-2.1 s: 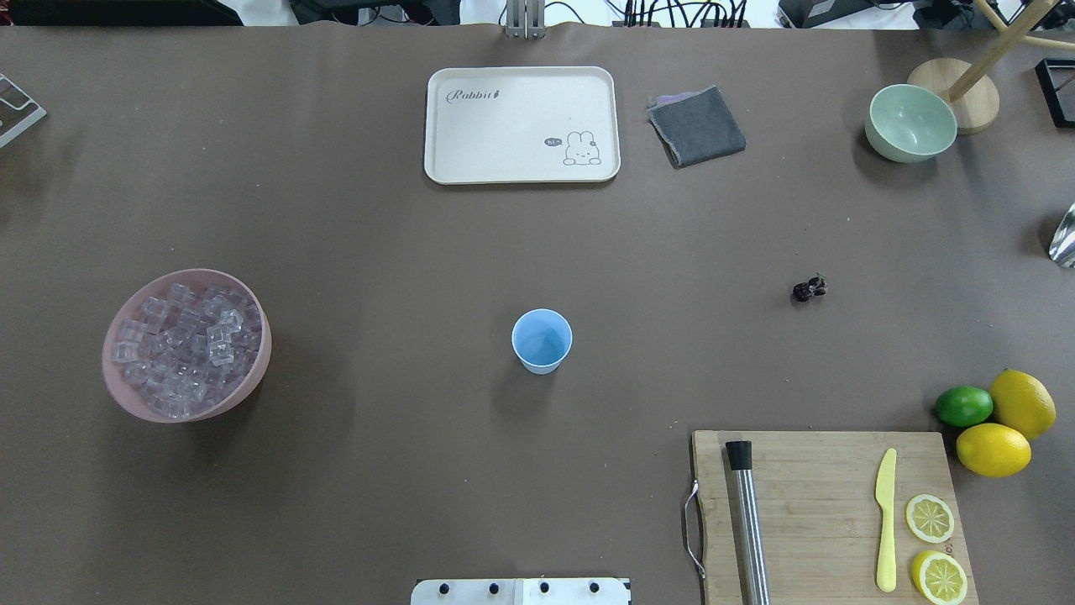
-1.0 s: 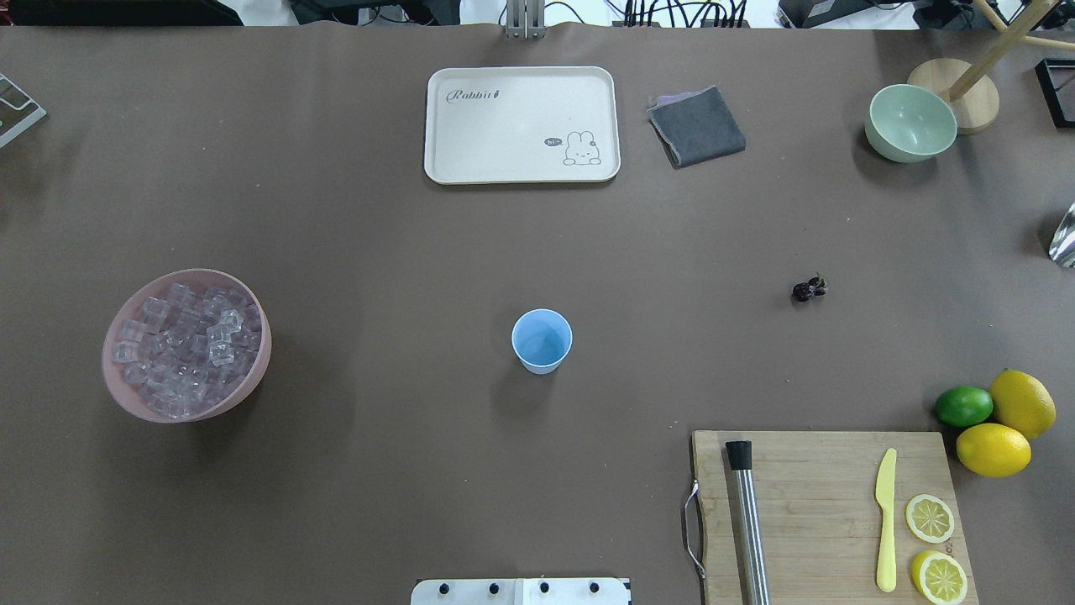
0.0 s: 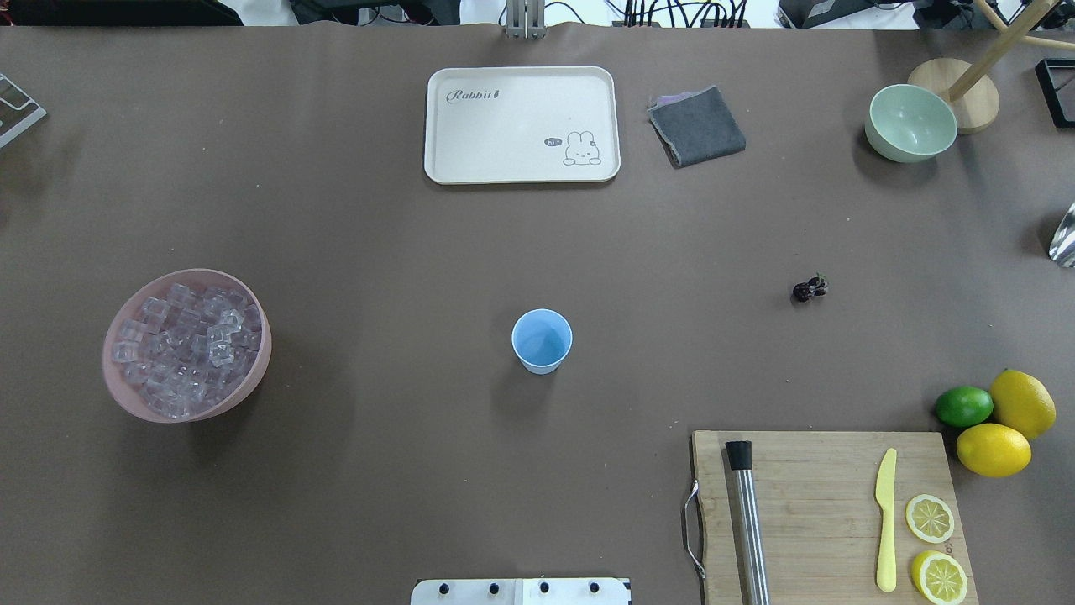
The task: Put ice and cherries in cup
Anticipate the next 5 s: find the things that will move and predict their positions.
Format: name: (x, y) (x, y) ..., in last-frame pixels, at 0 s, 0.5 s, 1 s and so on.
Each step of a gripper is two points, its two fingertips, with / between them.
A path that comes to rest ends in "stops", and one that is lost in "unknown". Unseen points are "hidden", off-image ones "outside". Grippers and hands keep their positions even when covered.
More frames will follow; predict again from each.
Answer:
robot's left gripper: outside outside outside/(40, 256) (71, 267)/(136, 281) (131, 297)/(189, 316) (176, 303)/(226, 322) (195, 299)/(240, 318) (201, 310)/(245, 331) (200, 319)/(244, 340) (193, 318)/(238, 340) (199, 320)/(236, 338)

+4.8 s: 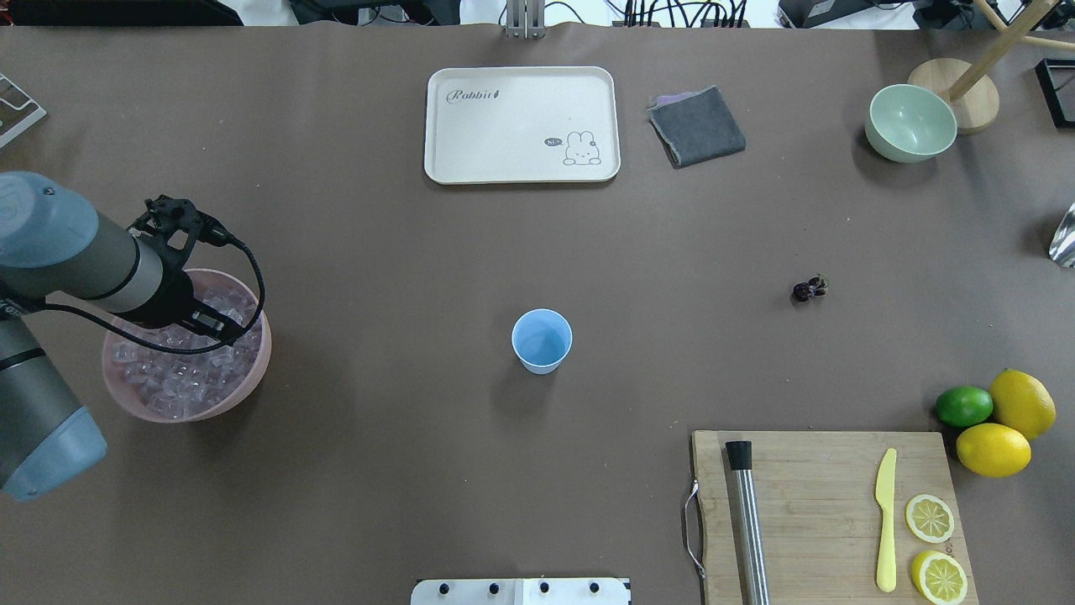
robot's left gripper: (195, 318)/(237, 339) (208, 322)/(236, 335) (221, 328)/(227, 331) (222, 324)/(222, 324) (208, 322)/(221, 329) (189, 312)/(240, 336) (193, 313)/(242, 337) (196, 313)/(245, 336) (203, 316)/(242, 334) stops

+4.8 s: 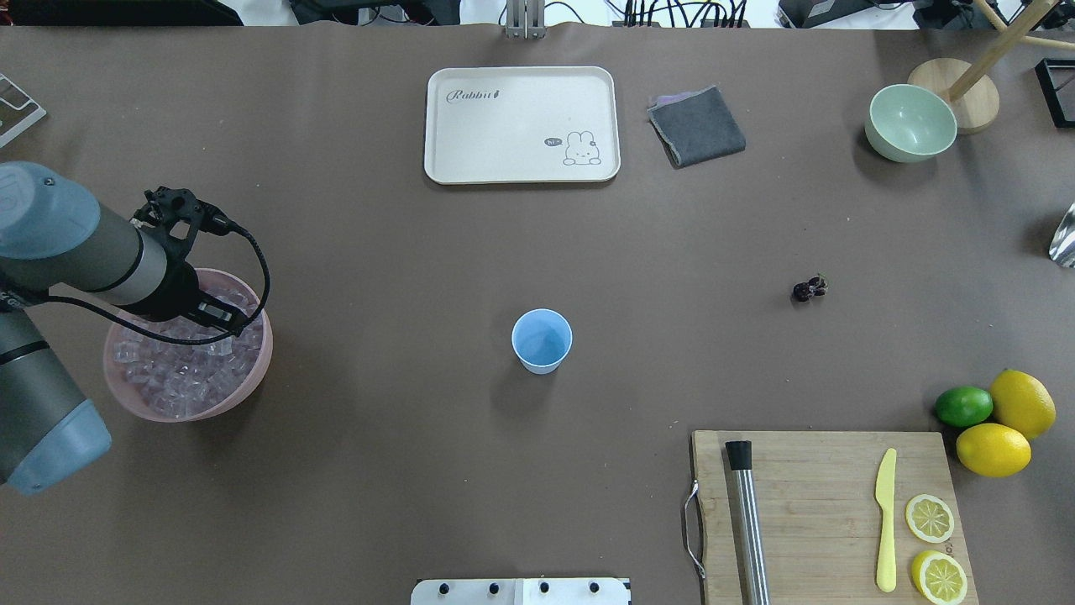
clear ice cube: (237, 326) (224, 314) (238, 300) (318, 293) (439, 314) (536, 321) (562, 326) hidden hidden (537, 346) (537, 346)
robot's left gripper: (209, 316)/(240, 329) (192, 311)/(224, 325) (200, 290)/(232, 302) (284, 290)/(317, 298) (409, 325)/(445, 329) (498, 332)/(535, 333) (515, 338)/(551, 340) (511, 339)/(562, 340) (466, 332)/(524, 334) (323, 317)/(381, 321) (186, 364)/(237, 359)

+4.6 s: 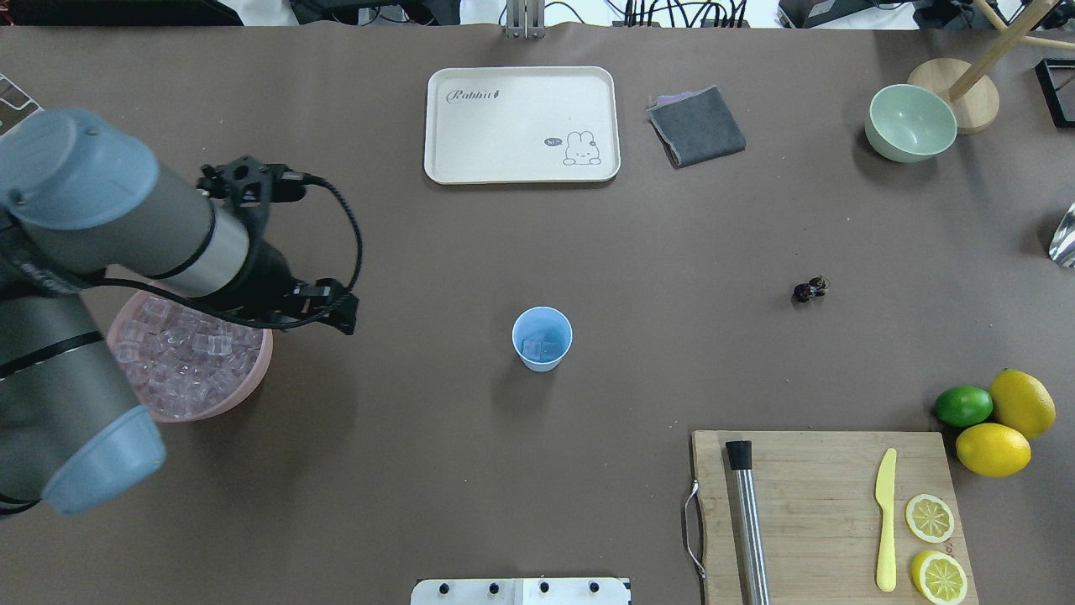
clear ice cube: (227, 368) (227, 368) (227, 368) (227, 368) (227, 368) (227, 368) (225, 373) (229, 372) (297, 331) (374, 299) (471, 292)
robot's left gripper: (296, 324)/(354, 327) (183, 367)/(233, 359) (201, 366)/(244, 351) (202, 367)/(243, 353) (205, 369)/(244, 353) (209, 376)/(247, 361) (217, 376)/(240, 367) (222, 375)/(237, 369) (254, 347)/(270, 339) (372, 300)/(388, 291) (464, 293)/(481, 285)
robot's right gripper: outside outside outside outside outside outside outside outside (1065, 290)/outside (1011, 258)/(1059, 234) (947, 251)/(997, 232)

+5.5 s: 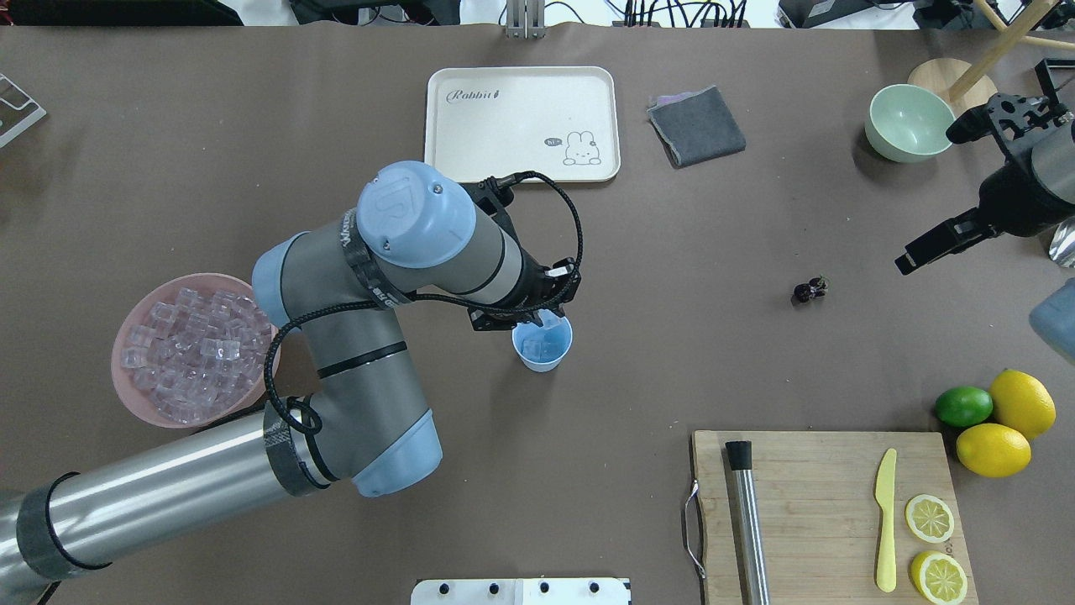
clear ice cube: (546, 319) (552, 344) stops
dark cherries: (810, 289) (810, 289) (810, 289) (810, 289) (809, 287) (807, 268) (786, 253) (672, 280) (586, 319) (559, 330) (550, 335)
robot's left gripper: (540, 318)/(557, 310) (532, 332)/(563, 318) (507, 337)/(569, 309) (434, 335)/(500, 311) (391, 319)/(457, 296) (386, 313)/(451, 290) (264, 282)/(331, 271) (101, 254)/(167, 260) (61, 242)/(125, 252) stops
robot's right gripper: (902, 266)/(953, 246) (874, 287)/(925, 263) (828, 286)/(874, 260) (808, 290)/(842, 268) (812, 287)/(831, 275) (827, 276)/(827, 276) (797, 240)/(797, 240) (675, 267)/(676, 267) (575, 318)/(575, 318) (561, 317)/(561, 317) (549, 313)/(551, 312)

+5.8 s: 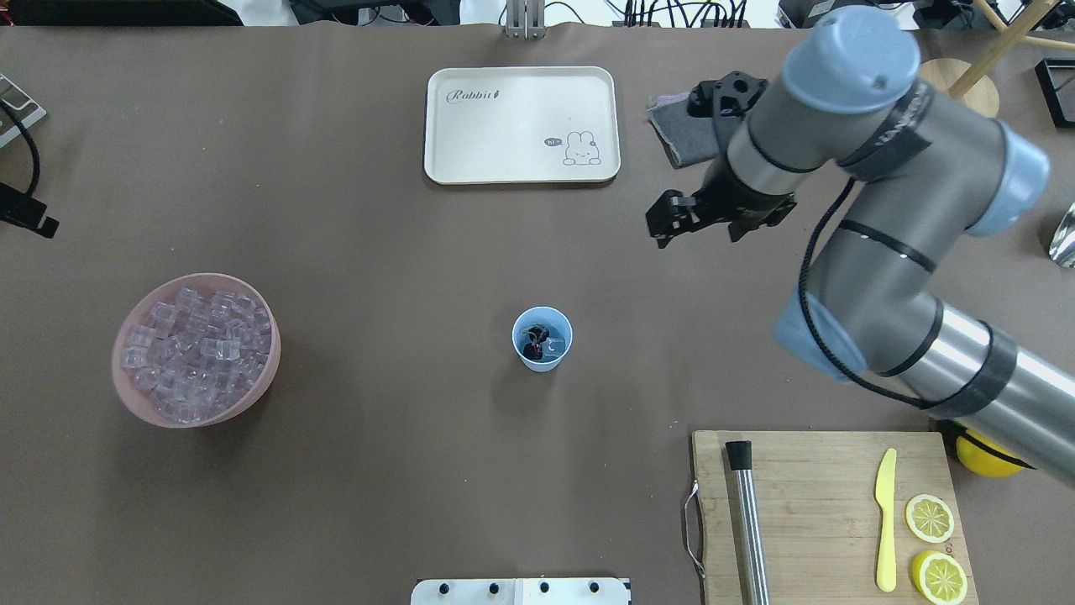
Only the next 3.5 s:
robot's left gripper: outside/(50, 231) outside outside outside outside outside outside outside
robot's right gripper: (662, 241)/(728, 234) (918, 224)/(976, 203) (1073, 241)/outside outside outside outside outside outside

